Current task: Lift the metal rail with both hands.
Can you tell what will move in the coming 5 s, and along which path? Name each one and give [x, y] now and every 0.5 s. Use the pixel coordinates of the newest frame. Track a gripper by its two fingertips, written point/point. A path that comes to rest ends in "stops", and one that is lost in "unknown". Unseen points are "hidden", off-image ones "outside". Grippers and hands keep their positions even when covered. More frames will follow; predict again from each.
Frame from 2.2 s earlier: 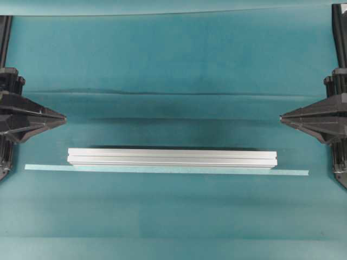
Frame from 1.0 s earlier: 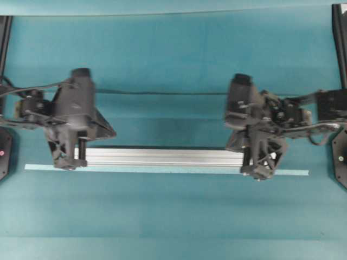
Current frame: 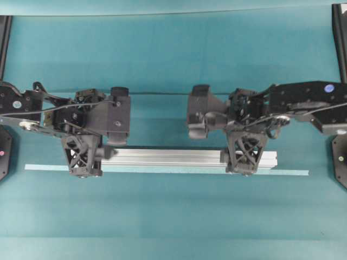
silver metal rail: [172, 158] [172, 158] [172, 158] [172, 158] [172, 158] [172, 158] [172, 158] [172, 156] [174, 148] [175, 140] [175, 131]
robot's left gripper: [127, 136]/[124, 158] [128, 134]/[123, 170] [130, 140]/[126, 173] [130, 144]/[125, 176] [131, 144]/[126, 176] [128, 155]/[127, 167] [128, 155]/[127, 167] [123, 150]/[122, 163] [121, 142]/[120, 156] [120, 135]/[118, 150] [118, 123]/[117, 139]
robot's right gripper: [221, 166]/[222, 134] [217, 172]/[218, 138] [217, 175]/[218, 142] [215, 177]/[216, 145] [216, 178]/[217, 146] [216, 170]/[217, 157] [217, 170]/[218, 157] [222, 169]/[223, 154] [229, 162]/[230, 147] [231, 155]/[233, 139] [234, 146]/[235, 129]

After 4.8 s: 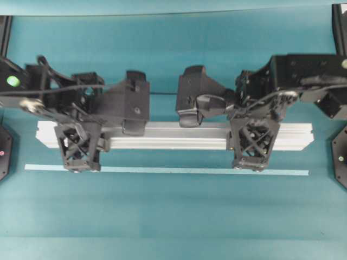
silver metal rail: [175, 136] [174, 125] [173, 118] [172, 118] [172, 118] [171, 127] [172, 140] [172, 147] [172, 152] [172, 156] [172, 157]
robot's left gripper: [119, 129]/[118, 144] [117, 119]/[116, 135] [112, 111]/[111, 128] [112, 107]/[111, 125] [112, 108]/[111, 125] [118, 124]/[117, 139] [125, 134]/[125, 148] [127, 142]/[127, 155] [127, 146]/[126, 158] [126, 151]/[126, 163] [128, 151]/[127, 163]
robot's right gripper: [234, 150]/[235, 133] [238, 142]/[239, 124] [236, 135]/[237, 116] [236, 134]/[237, 114] [236, 133]/[237, 113] [227, 146]/[229, 129] [221, 155]/[223, 140] [216, 161]/[217, 147] [217, 164]/[218, 150] [215, 169]/[216, 155] [216, 169]/[218, 156]

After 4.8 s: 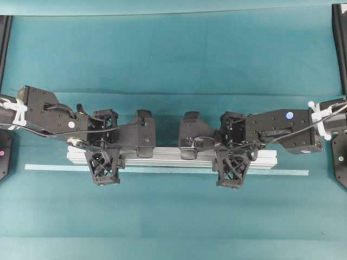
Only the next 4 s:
robot's left gripper: [127, 151]/[127, 163] [129, 152]/[129, 164] [130, 153]/[129, 165] [129, 152]/[129, 166] [128, 143]/[128, 175] [133, 131]/[130, 167] [120, 118]/[118, 157] [109, 107]/[106, 150] [109, 101]/[106, 146]
robot's right gripper: [216, 169]/[217, 156] [215, 169]/[217, 155] [215, 169]/[216, 155] [215, 177]/[218, 148] [215, 178]/[218, 147] [212, 165]/[216, 132] [223, 153]/[227, 117] [237, 141]/[239, 102] [251, 130]/[251, 87]

